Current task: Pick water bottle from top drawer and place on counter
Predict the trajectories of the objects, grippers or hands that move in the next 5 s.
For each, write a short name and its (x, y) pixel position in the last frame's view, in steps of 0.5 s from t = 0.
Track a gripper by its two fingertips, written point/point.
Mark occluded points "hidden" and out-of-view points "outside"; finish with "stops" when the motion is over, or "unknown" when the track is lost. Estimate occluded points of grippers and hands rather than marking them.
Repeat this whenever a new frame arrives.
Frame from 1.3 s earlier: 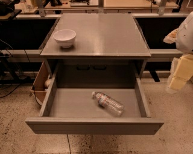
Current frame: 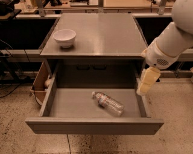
clear plastic water bottle: (109, 103) (109, 103) (109, 103) (109, 103) (109, 103) (109, 103) (109, 103) (109, 102) (107, 97) (110, 86) (115, 72)
robot gripper with yellow fingers: (140, 94)/(140, 86) (129, 100)/(130, 92) (121, 105)/(123, 96) (114, 108)/(118, 98) (105, 110)/(112, 99) (103, 113)/(111, 102) (103, 113)/(111, 103) (104, 109)/(110, 102) (103, 102)/(108, 97) (106, 92)/(111, 86) (111, 79)/(115, 73)

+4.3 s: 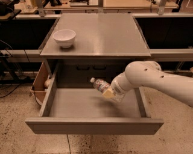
clear plastic water bottle: (108, 90) (114, 77) (114, 68) (113, 60) (110, 53) (106, 45) (105, 42) (105, 41) (105, 41) (106, 44) (106, 43)
robot gripper with yellow fingers: (104, 96)/(109, 90) (109, 83)/(114, 77) (110, 74)/(114, 68) (108, 67)/(112, 61) (105, 59)/(109, 53) (102, 51)/(106, 45) (101, 48)/(105, 42) (101, 47)/(105, 42) (101, 47)/(105, 41) (97, 48)/(105, 39) (95, 48)/(103, 37)

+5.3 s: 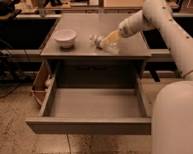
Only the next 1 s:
robot gripper with yellow fingers: (102, 45)/(108, 35) (118, 37)/(122, 30) (135, 30)/(138, 25)

